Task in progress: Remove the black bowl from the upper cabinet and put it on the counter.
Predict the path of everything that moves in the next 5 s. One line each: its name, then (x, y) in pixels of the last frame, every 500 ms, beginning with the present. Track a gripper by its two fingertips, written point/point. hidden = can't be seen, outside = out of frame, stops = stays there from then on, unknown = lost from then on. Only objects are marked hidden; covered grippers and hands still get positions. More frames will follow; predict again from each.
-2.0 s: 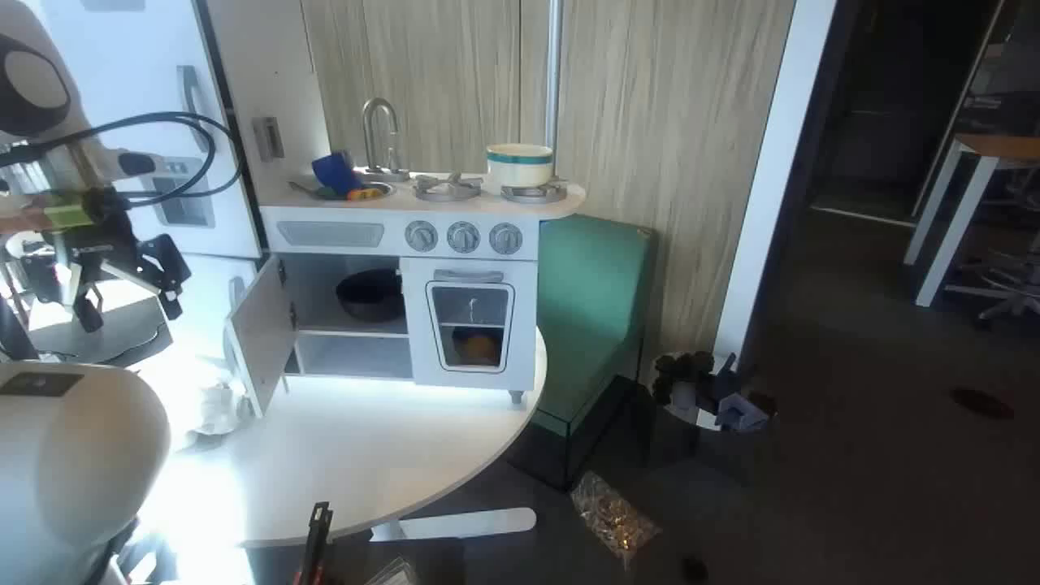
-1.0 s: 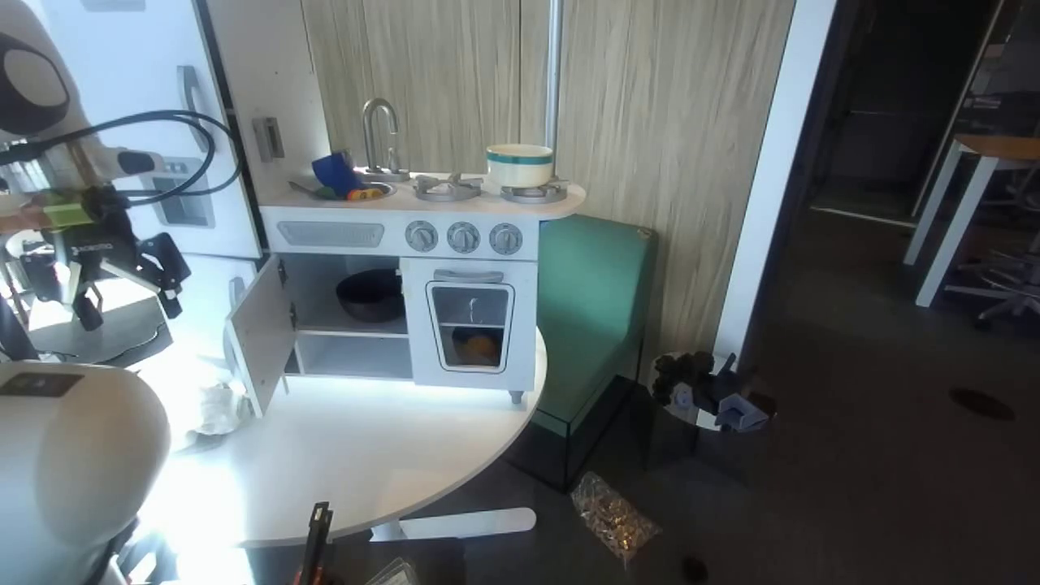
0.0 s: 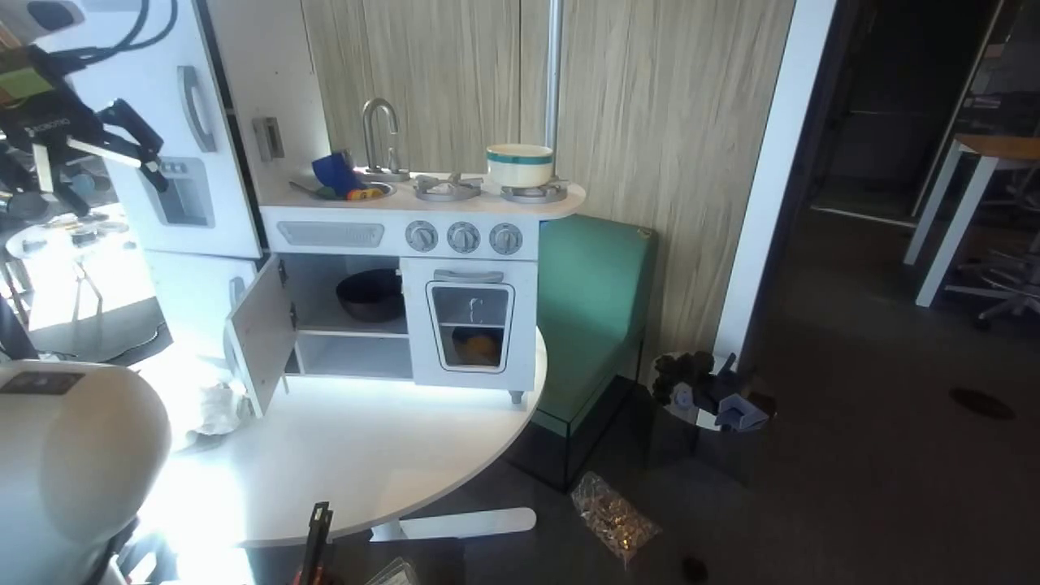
white toy fridge door with dispenser: (154, 114) (154, 114) (154, 114) (154, 114) (149, 115) (139, 119) (104, 125) (52, 128) (21, 126) (12, 123) (10, 123)
gripper: (163, 187)/(90, 211) (191, 106)/(127, 133) (231, 102)/(171, 125) (231, 105)/(173, 127) (227, 102)/(171, 124) (213, 108)/(154, 132) (154, 134)/(84, 160) (30, 170)/outside (49, 171)/outside (114, 192)/(24, 221) (99, 180)/(7, 207)

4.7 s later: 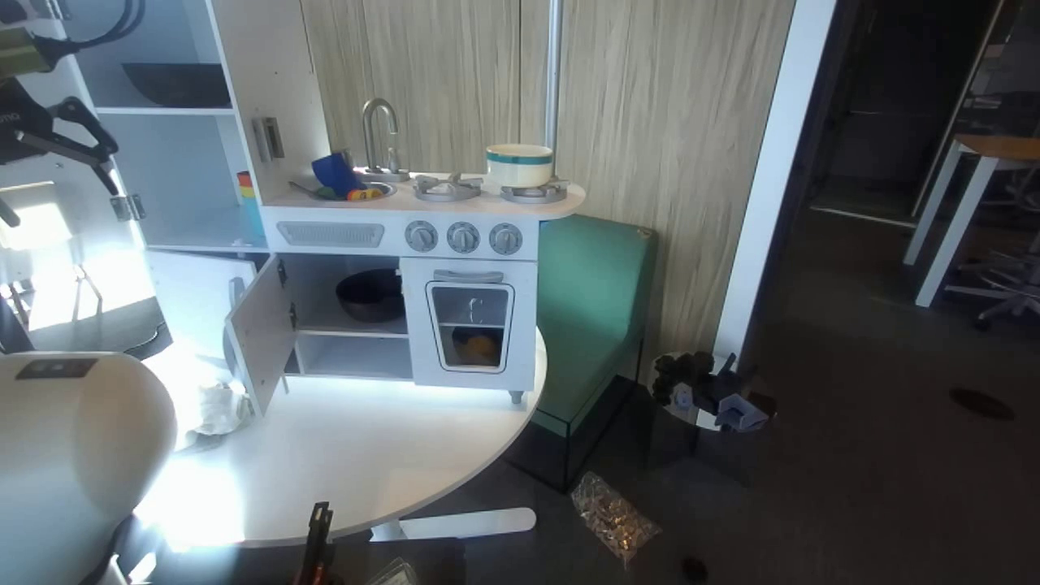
white toy fridge door with dispenser: (11, 123) (8, 122) (8, 122) (8, 122) (9, 122) (10, 122) (13, 123) (19, 125) (28, 127) (41, 129) (46, 130)
gripper: (114, 192)/(24, 222) (42, 137)/outside (46, 55)/outside (77, 35)/(15, 28) (101, 54)/(44, 38) (125, 93)/(75, 60) (130, 68)/(85, 20) (147, 66)/(114, 17) (173, 91)/(150, 49) (177, 85)/(160, 55) (179, 84)/(175, 77)

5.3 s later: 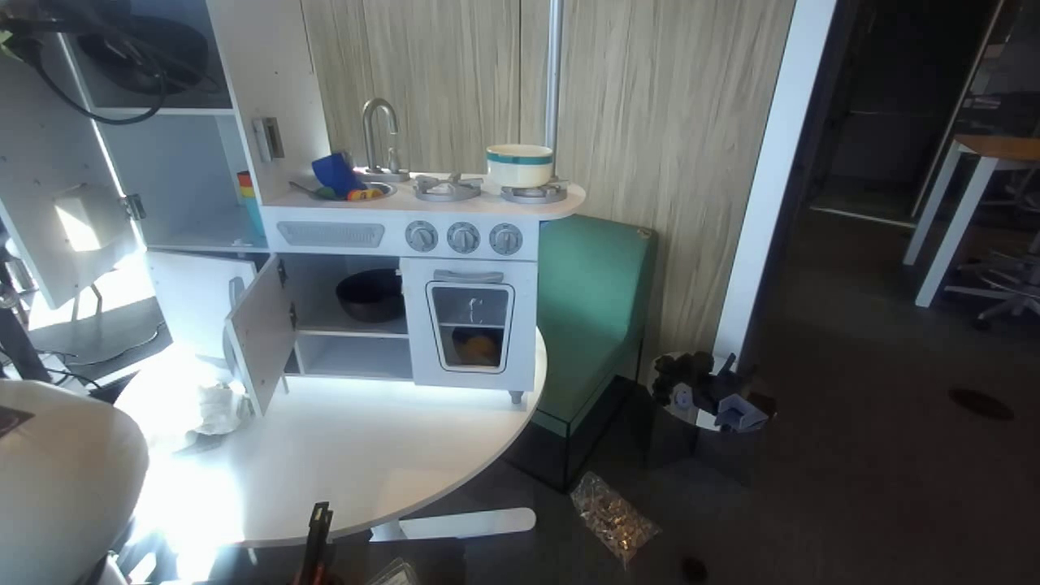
black bowl: (146, 55) (139, 57) (103, 64) (66, 71) (29, 78) (37, 107) (83, 134) (165, 132) (234, 129) (299, 128) (343, 130)
white toy fridge door with dispenser: (42, 130) (32, 128) (23, 125) (15, 122) (7, 119) (10, 122) (21, 126) (80, 127) (114, 122) (141, 116) (158, 112)
gripper: (170, 81)/(169, 80) (160, 82)/(159, 80) (137, 81)/(136, 80) (107, 82)/(107, 80) (30, 98)/(30, 97) (28, 131)/(28, 129) (60, 160)/(61, 158) (138, 158)/(139, 156) (241, 140)/(242, 138) (310, 144)/(310, 142) (348, 151)/(349, 149)

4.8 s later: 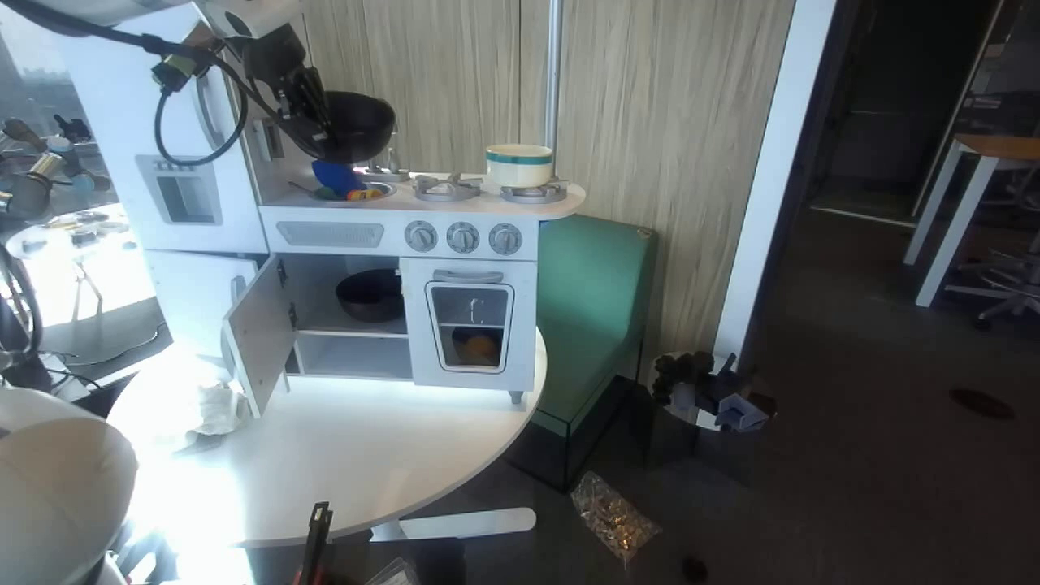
black bowl: (338, 127) (350, 134) (362, 142) (371, 148) (371, 145) (374, 138) (374, 136) (372, 135) (371, 135) (373, 153) (382, 166)
gripper: (333, 149)/(333, 148) (363, 152)/(363, 151) (365, 167)/(366, 166) (358, 162)/(358, 161) (352, 160)/(353, 159) (356, 151)/(357, 150) (358, 150)/(359, 149) (356, 139)/(357, 138) (354, 150)/(355, 149) (350, 166)/(351, 165) (366, 168)/(367, 168)

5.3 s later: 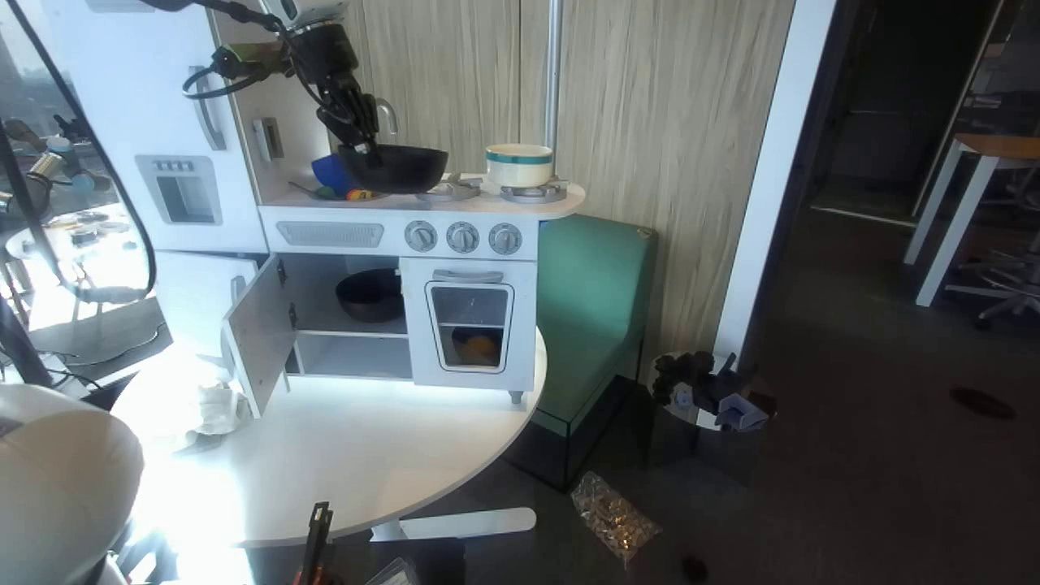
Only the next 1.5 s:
gripper: (377, 168)/(378, 167) (384, 163)/(384, 163) (385, 156)/(385, 156) (387, 152)/(387, 148)

